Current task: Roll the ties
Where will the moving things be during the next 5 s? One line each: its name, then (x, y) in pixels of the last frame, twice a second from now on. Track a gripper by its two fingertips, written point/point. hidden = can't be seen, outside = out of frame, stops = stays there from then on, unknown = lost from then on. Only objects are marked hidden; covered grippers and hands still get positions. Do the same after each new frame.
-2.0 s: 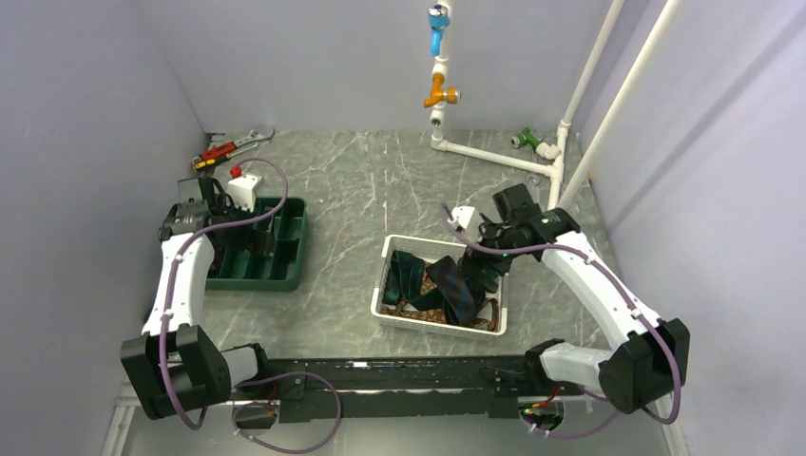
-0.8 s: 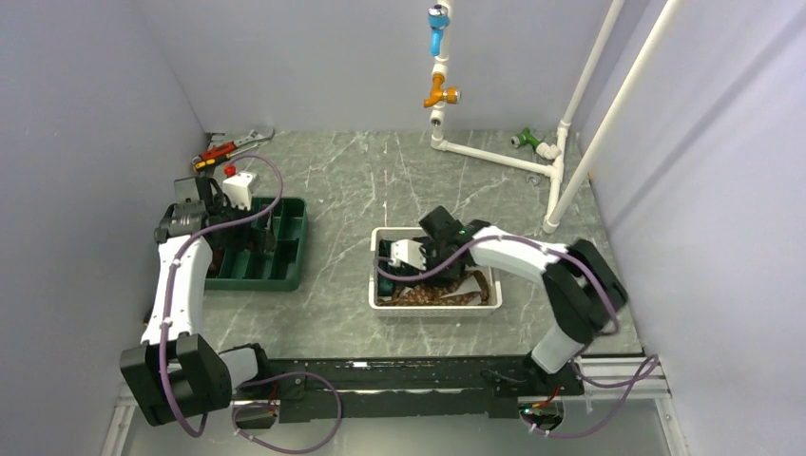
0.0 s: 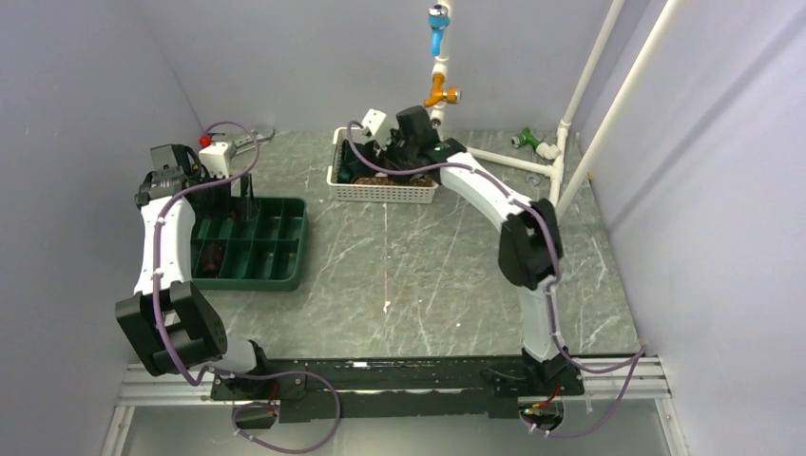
dark striped tie: (393, 160) (389, 149) (397, 179) (405, 210) (413, 239) (413, 239) (413, 239) (413, 239) (413, 239) (406, 255) (406, 258)
green tie: (361, 161) (369, 160) (373, 159) (377, 158) stops
robot's left gripper: (225, 210)/(258, 212) (227, 202)/(260, 206) (231, 185)/(263, 191) (232, 185)/(264, 193) (285, 219)/(306, 243) (332, 238)/(342, 261) (334, 237)/(353, 251) (319, 217)/(340, 229) (317, 218)/(339, 229) (310, 217)/(332, 229) (308, 218)/(330, 229)
robot's right gripper: (393, 158)/(393, 157) (393, 132)/(394, 131) (389, 80)/(390, 78) (431, 144)/(445, 130) (473, 267)/(491, 243) (460, 232)/(472, 219) (468, 261)/(473, 256) (443, 259)/(449, 244) (464, 244)/(477, 228) (417, 288)/(421, 271) (441, 246)/(451, 227)

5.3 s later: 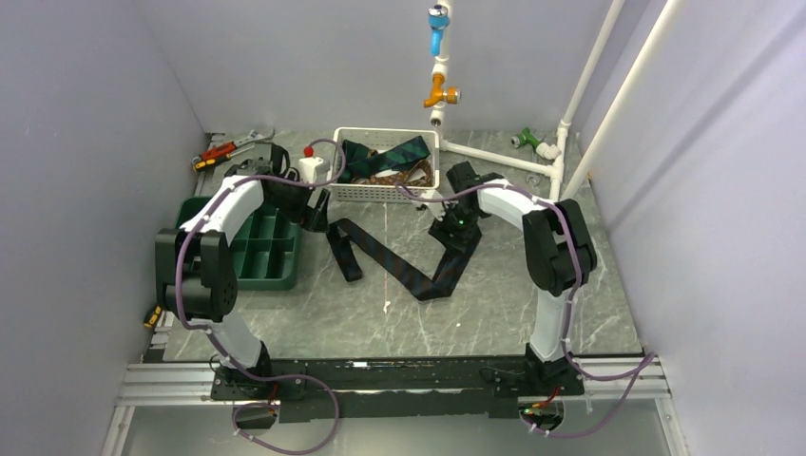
dark striped tie: (407, 260) (440, 278) (443, 279) (440, 269) (435, 288) (434, 288) (438, 287) (442, 286) (446, 285) (450, 284) (455, 283)
robot's left gripper: (308, 217)/(328, 229) (329, 219)/(341, 239) (345, 222)/(353, 238) (351, 207)/(351, 207) (325, 280)/(322, 311) (332, 235)/(335, 261) (339, 240)/(339, 240) (329, 246)/(328, 272) (321, 245)/(327, 279) (334, 269)/(335, 281) (341, 264)/(341, 264)
robot's right gripper: (453, 256)/(460, 239) (514, 295)/(524, 280) (521, 296)/(531, 282) (527, 291)/(527, 291) (528, 289)/(528, 289) (530, 289)/(530, 289) (534, 286)/(534, 286) (554, 281)/(554, 281) (564, 287)/(564, 287) (573, 287)/(573, 287) (581, 286)/(581, 286)

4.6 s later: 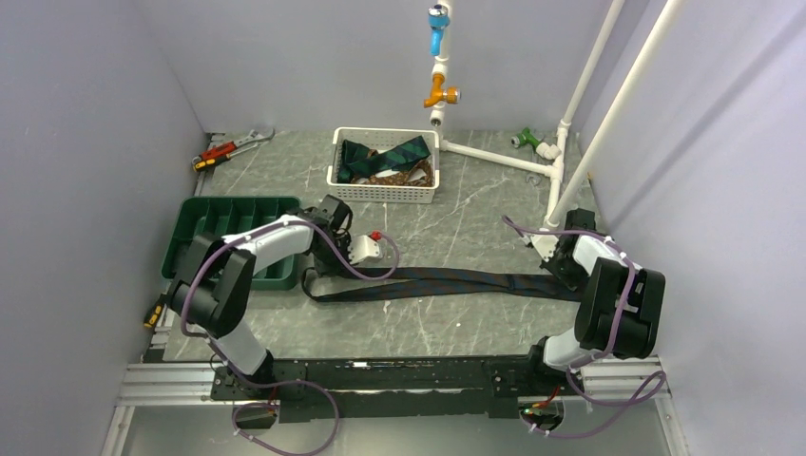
dark striped tie: (451, 283) (456, 283) (460, 283) (460, 283) (481, 282) (508, 281) (516, 281) (516, 281) (515, 280) (511, 284) (508, 289)
robot's left gripper: (334, 273)/(335, 275) (333, 275)/(333, 288) (331, 249)/(338, 283) (321, 215)/(340, 244) (328, 231)/(341, 263) (342, 232)/(350, 267) (342, 225)/(354, 258) (332, 208)/(353, 235) (318, 209)/(342, 227) (300, 212)/(326, 228) (333, 247)/(342, 281)
robot's right gripper: (574, 287)/(574, 286) (583, 287)/(583, 286) (557, 271)/(573, 247) (514, 295)/(518, 272) (538, 292)/(539, 283) (592, 304)/(594, 297) (588, 291)/(592, 259) (501, 283)/(506, 258) (436, 267)/(440, 247) (412, 288)/(411, 276) (453, 299)/(456, 268)

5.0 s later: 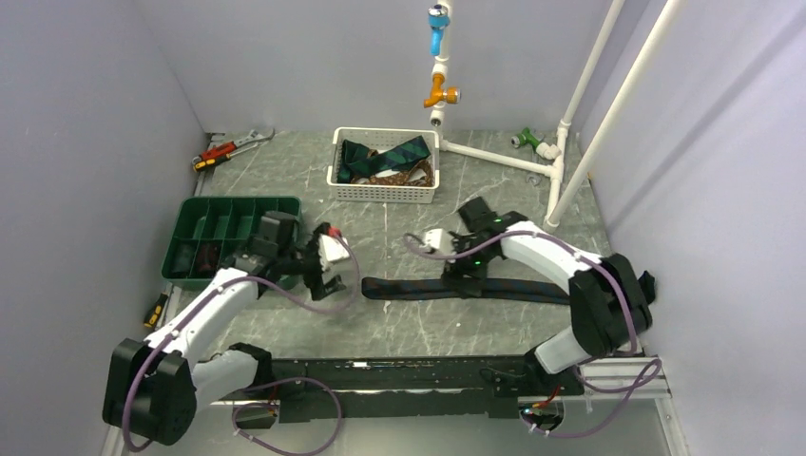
dark striped tie: (508, 290) (508, 284) (511, 281) (516, 280) (515, 280) (514, 281) (509, 275) (503, 270) stops
robot's left gripper: (338, 252)/(346, 286) (387, 260)/(384, 295) (395, 269)/(388, 300) (421, 236)/(417, 270) (424, 267)/(419, 291) (414, 274)/(412, 286) (397, 265)/(396, 273) (390, 266)/(389, 277) (384, 245)/(386, 276) (378, 243)/(383, 274) (367, 235)/(378, 265)
robot's right gripper: (461, 296)/(465, 267) (538, 317)/(544, 286) (583, 318)/(588, 287) (570, 316)/(572, 285) (598, 319)/(604, 287) (604, 301)/(606, 284) (594, 279)/(593, 269) (588, 273)/(586, 254) (566, 275)/(568, 243) (524, 284)/(522, 256) (520, 282)/(521, 255)

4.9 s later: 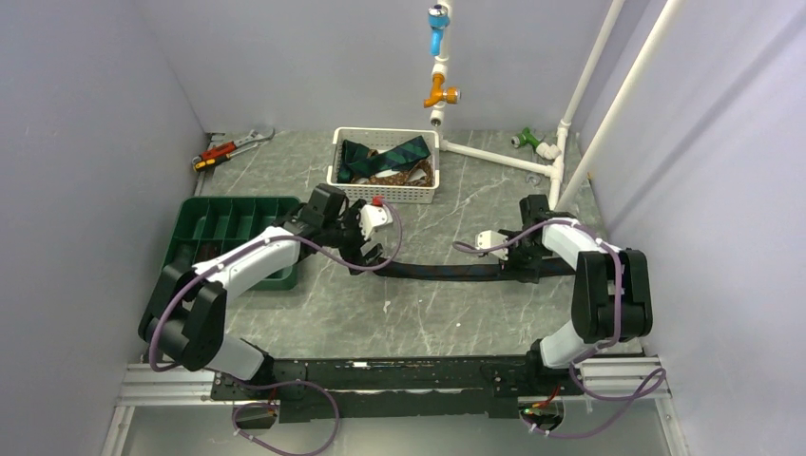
robot's left gripper: (368, 235)/(378, 264) (349, 226)/(366, 250) (334, 209)/(354, 236) (341, 184)/(358, 216) (366, 249)/(373, 281) (373, 254)/(377, 284) (380, 255)/(384, 276) (380, 264)/(383, 277) (397, 263)/(399, 275) (382, 247)/(389, 271) (378, 243)/(386, 264)
robot's right gripper: (521, 281)/(521, 256) (476, 283)/(476, 263) (460, 284)/(463, 253) (420, 186)/(445, 159) (404, 243)/(418, 230) (401, 261)/(402, 261) (402, 274)/(402, 274) stops

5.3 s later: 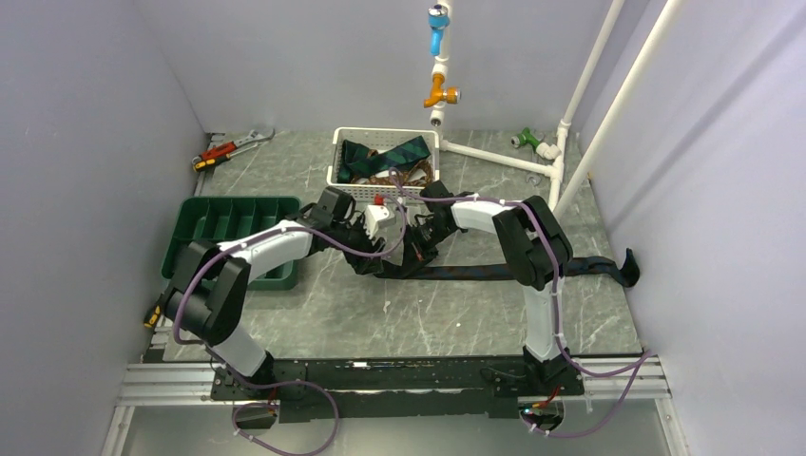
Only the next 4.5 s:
robot's left gripper: (375, 254)/(383, 270) (380, 266)/(384, 274) (399, 262)/(401, 266) (402, 266)/(403, 267) (407, 266)/(410, 274) (404, 261)/(407, 267) (405, 263)/(407, 268) (406, 264)/(408, 268) (394, 246)/(399, 258) (394, 267)/(397, 276)
robot's right gripper: (402, 274)/(402, 274) (402, 274)/(402, 274) (402, 274)/(402, 274) (411, 268)/(414, 268) (419, 261)/(425, 263) (416, 266)/(422, 267) (409, 266)/(415, 268) (406, 266)/(410, 267) (413, 270)/(413, 270) (413, 270)/(413, 270)

